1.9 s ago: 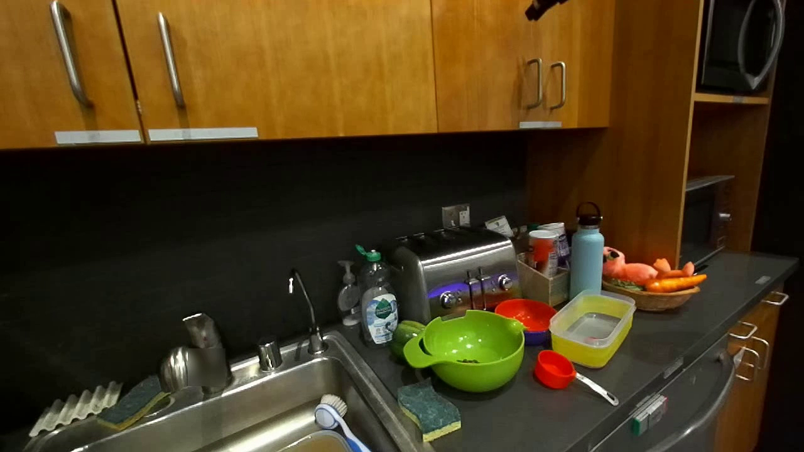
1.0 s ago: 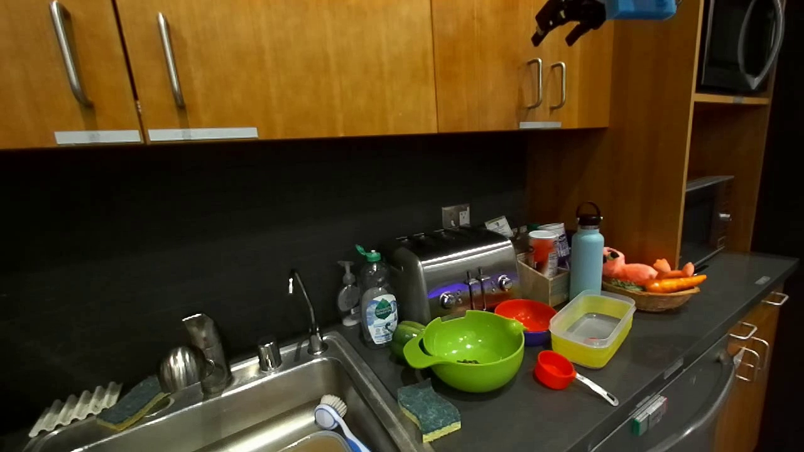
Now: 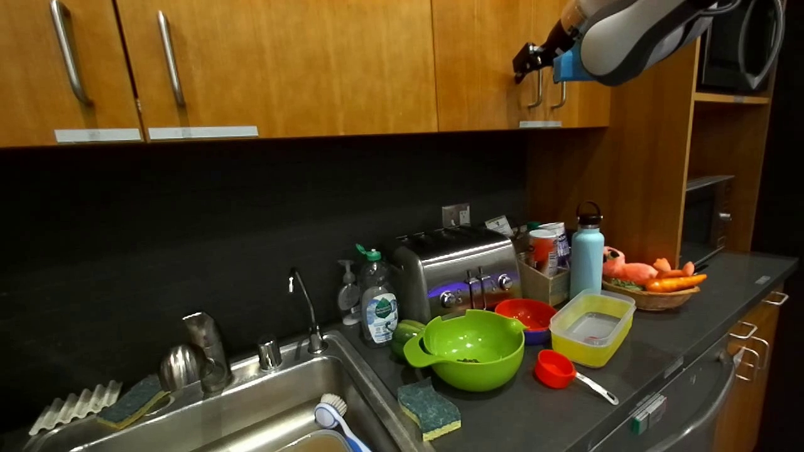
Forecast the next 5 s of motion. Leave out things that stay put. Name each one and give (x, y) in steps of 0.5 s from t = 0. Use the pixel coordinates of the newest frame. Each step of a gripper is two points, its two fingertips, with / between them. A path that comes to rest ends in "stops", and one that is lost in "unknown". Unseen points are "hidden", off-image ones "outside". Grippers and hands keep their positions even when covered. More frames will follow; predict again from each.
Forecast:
gripper: (552, 81)/(518, 82) (542, 75)/(526, 76) (544, 62)/(544, 62) (553, 61)/(545, 61) (571, 70)/(541, 68) (574, 72)/(537, 67) (568, 78)/(534, 71) (555, 82)/(524, 75) (548, 87)/(519, 80) (542, 91)/(515, 84) (537, 94)/(513, 87)

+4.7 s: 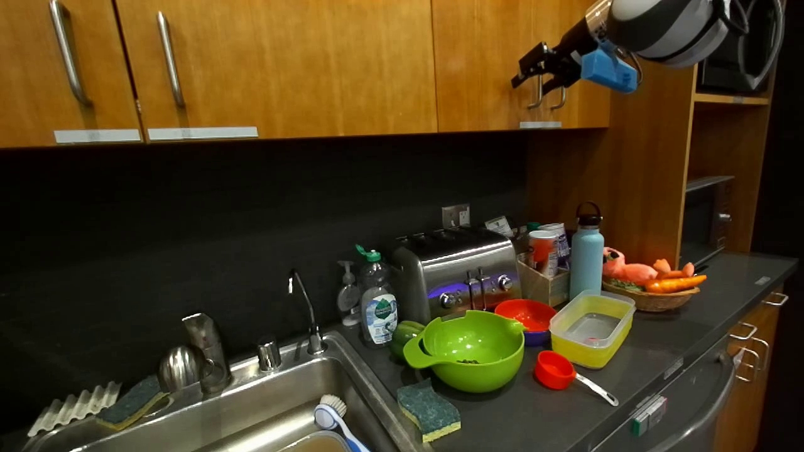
gripper: (539, 93)/(514, 86) (533, 96)/(515, 90) (531, 95)/(523, 92) (531, 95)/(526, 94) (532, 92)/(528, 91) (534, 84)/(530, 83) (536, 86)/(532, 86) (541, 87)/(536, 87) stops

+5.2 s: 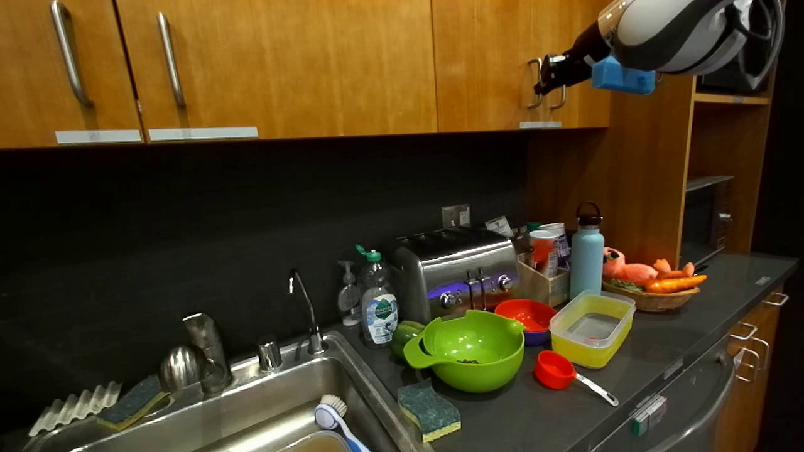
gripper: (541, 93)/(536, 92) (532, 101)/(527, 101) (536, 101)/(528, 100) (533, 100)/(529, 100) (536, 89)/(527, 85) (556, 57)/(537, 39) (560, 48)/(540, 21) (537, 31)/outside (547, 48)/(533, 7) (560, 66)/(545, 28) (554, 82)/(544, 43)

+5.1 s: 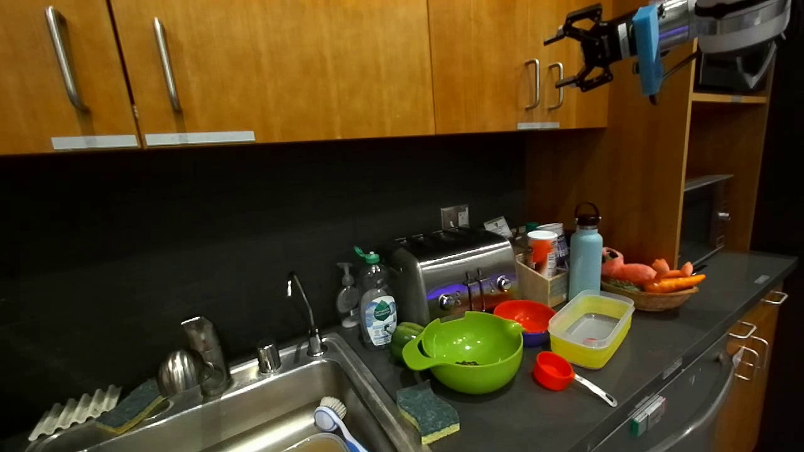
gripper: (555, 84)/(544, 45) (556, 85)/(546, 46) (550, 77)/(550, 33) (555, 58)/(568, 8) (560, 64)/(574, 16) (554, 88)/(562, 51) (549, 107)/(552, 79) (548, 108)/(548, 85) (546, 97)/(546, 74) (545, 92)/(546, 65) (544, 85)/(545, 56)

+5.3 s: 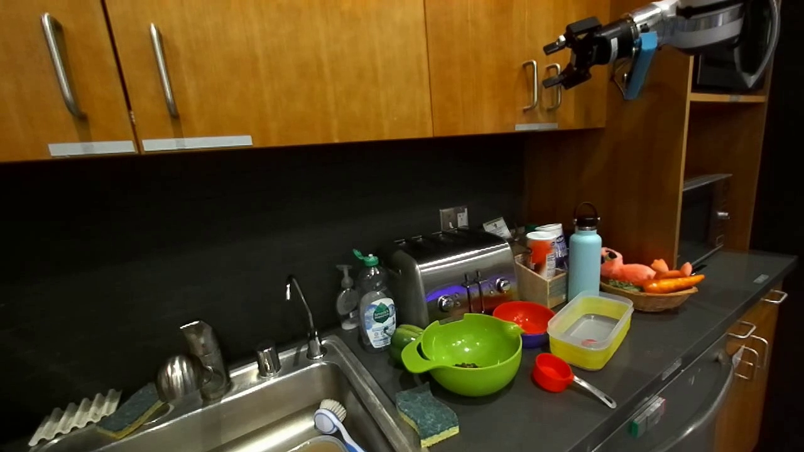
gripper: (543, 83)/(544, 53) (541, 82)/(541, 51) (536, 81)/(536, 49) (534, 75)/(533, 38) (532, 71)/(532, 32) (555, 71)/(554, 33) (557, 74)/(555, 37) (550, 83)/(546, 49) (551, 80)/(548, 47) (540, 86)/(538, 54) (534, 88)/(532, 56)

